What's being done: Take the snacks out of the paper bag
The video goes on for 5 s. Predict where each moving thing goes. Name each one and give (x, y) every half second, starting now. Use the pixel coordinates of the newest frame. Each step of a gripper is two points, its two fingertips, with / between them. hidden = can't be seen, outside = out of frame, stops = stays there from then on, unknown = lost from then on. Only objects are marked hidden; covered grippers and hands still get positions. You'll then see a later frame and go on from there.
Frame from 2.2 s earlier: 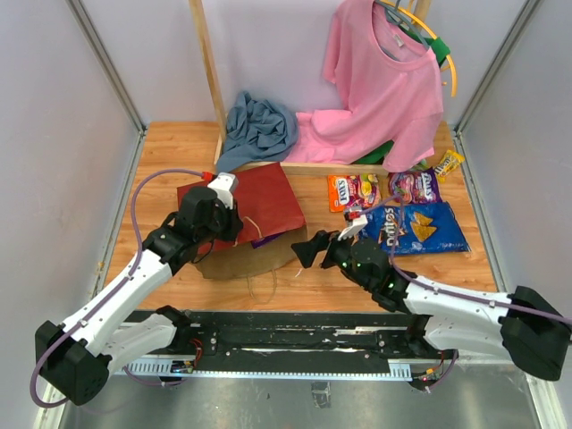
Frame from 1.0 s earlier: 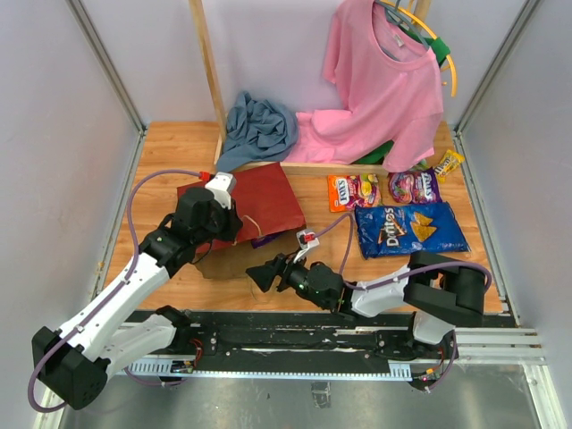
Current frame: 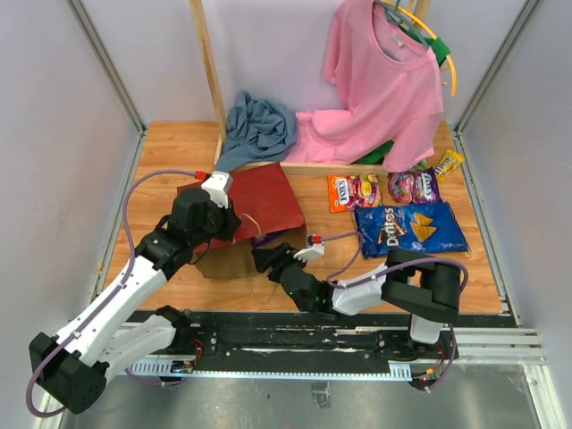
purple Fox's candy packet: (265, 229) (265, 229) (264, 233) (266, 235) (274, 273) (293, 268) (314, 247) (336, 225) (331, 236) (323, 246) (320, 249)
robot's right gripper: (254, 249)/(267, 255) (265, 241)/(277, 249) (269, 237)/(280, 245) (270, 236)/(270, 237) (267, 275)/(267, 275) (339, 249)/(339, 249) (355, 222)/(356, 222) (342, 210)/(343, 210) (339, 243)/(339, 243) (337, 262)/(337, 262) (326, 255)/(326, 255)

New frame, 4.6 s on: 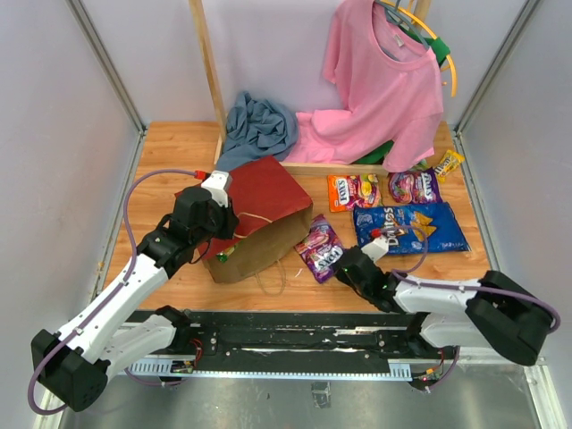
purple Fox's candy packet: (321, 248) (320, 249) (319, 251) (318, 251) (318, 251) (319, 250) (320, 250) (320, 250) (321, 249) (332, 239) (338, 240)
robot's left gripper: (235, 218)/(238, 219) (235, 218)/(238, 219) (235, 218)/(238, 219) (235, 218)/(238, 219) (234, 218)/(237, 219) (226, 214)/(231, 215) stops
robot's right gripper: (334, 263)/(334, 263) (327, 259)/(328, 260) (323, 247)/(345, 254) (315, 249)/(341, 243) (309, 252)/(334, 243) (309, 248)/(333, 239) (311, 246)/(336, 238) (323, 234)/(345, 227) (321, 242)/(328, 240) (341, 230)/(342, 230) (343, 227)/(371, 228)

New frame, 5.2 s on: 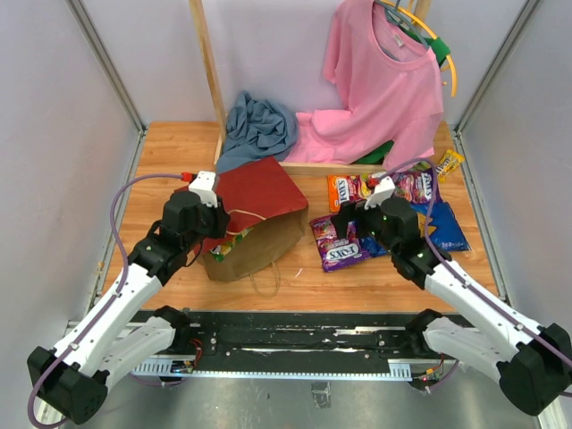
red paper bag: (246, 218) (246, 218) (246, 218) (246, 218) (249, 232) (251, 240) stops
green and yellow candy packet: (226, 240) (226, 240) (226, 240) (226, 240) (230, 248) (235, 257) stops
robot's left gripper: (224, 215)/(229, 215) (225, 215)/(232, 216) (229, 212)/(236, 214) (199, 201)/(230, 205) (180, 216)/(210, 201) (176, 230)/(203, 210) (187, 234)/(207, 217) (193, 228)/(197, 223) (184, 234)/(193, 222) (190, 225)/(192, 223) (192, 221)/(192, 220)
robot's right gripper: (333, 217)/(361, 209) (266, 219)/(274, 195) (241, 230)/(242, 221) (241, 211)/(241, 211) (254, 212)/(254, 212) (257, 232)/(257, 232) (255, 235)/(255, 234) (254, 235)/(255, 235) (253, 237)/(253, 237) (252, 237)/(252, 236) (249, 234)/(250, 234)

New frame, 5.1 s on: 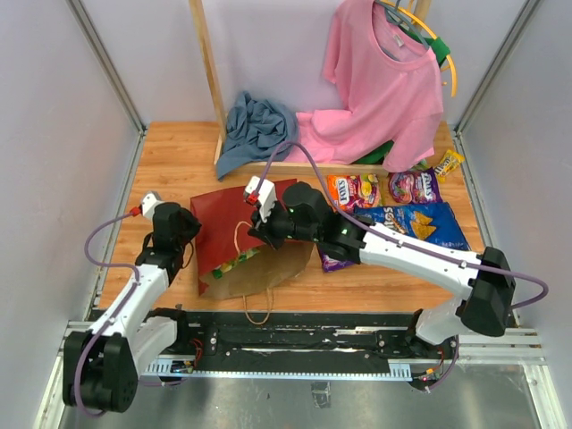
red paper bag: (251, 238) (253, 223) (254, 218) (255, 213) (256, 210) (256, 211) (256, 210) (257, 207) stops
green and yellow candy packet: (233, 256) (231, 239) (235, 231) (240, 224) (242, 220) (242, 221) (241, 219) (243, 217) (245, 214) (233, 218) (215, 213)
robot's left gripper: (193, 218)/(194, 218) (206, 193)/(207, 193) (220, 166)/(228, 161) (183, 170)/(203, 158) (215, 244)/(223, 235) (226, 253)/(231, 243) (230, 238)/(235, 227) (230, 223)/(236, 212) (234, 213)/(234, 212) (231, 209)/(231, 209) (205, 205)/(205, 205)
robot's right gripper: (248, 232)/(248, 232) (244, 223)/(244, 223) (255, 205)/(255, 205) (257, 197)/(258, 196) (251, 214)/(251, 214) (248, 216)/(248, 216) (247, 212)/(247, 212) (249, 207)/(249, 207) (247, 205)/(248, 205) (251, 202)/(252, 202) (258, 199)/(258, 198)

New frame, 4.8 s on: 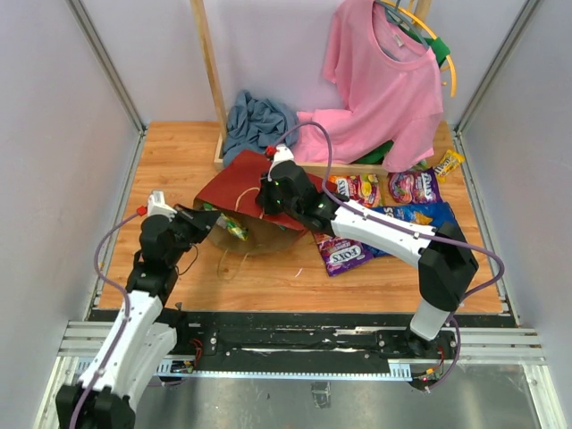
green and yellow candy packet: (225, 222) (195, 196) (174, 165) (179, 145) (188, 161) stops
robot's left gripper: (218, 211)/(218, 211) (164, 184)/(164, 184) (168, 157)/(168, 157) (166, 136)/(166, 135) (160, 170)/(171, 154) (213, 236)/(221, 229) (233, 244)/(239, 237) (256, 226)/(262, 220) (276, 226)/(278, 219) (274, 219)/(278, 212) (266, 226)/(274, 219)
robot's right gripper: (257, 199)/(257, 199) (258, 196)/(259, 196) (262, 197)/(262, 197) (263, 201)/(263, 201) (262, 204)/(262, 204) (259, 206)/(260, 206) (257, 205)/(257, 205) (253, 203)/(253, 203) (255, 192)/(256, 192) (257, 190)/(257, 189) (263, 188)/(263, 188)

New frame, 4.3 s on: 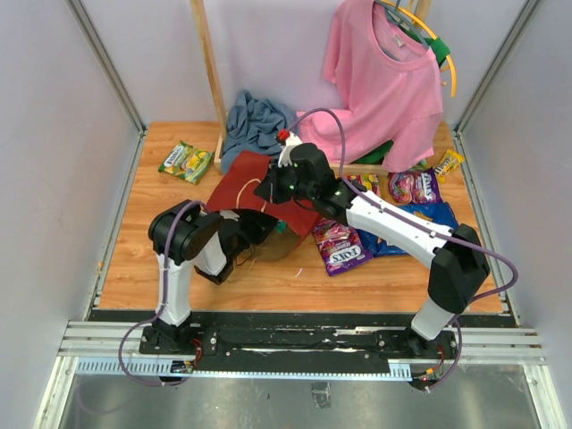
teal Fox's candy packet: (266, 216) (264, 217) (261, 217) (261, 217) (262, 217) (261, 218) (258, 217) (244, 224) (221, 240) (205, 240) (154, 217)
robot's left gripper: (276, 221)/(279, 215) (269, 222)/(278, 214) (256, 231)/(265, 223) (249, 237)/(259, 229) (234, 241)/(245, 232) (239, 239)/(249, 232) (255, 229)/(255, 229) (235, 219)/(235, 219) (222, 242)/(222, 242) (199, 239)/(199, 239) (156, 208)/(156, 208)
robot's right gripper: (255, 191)/(256, 191) (260, 188)/(260, 188) (265, 187)/(265, 187) (269, 187)/(269, 187) stops

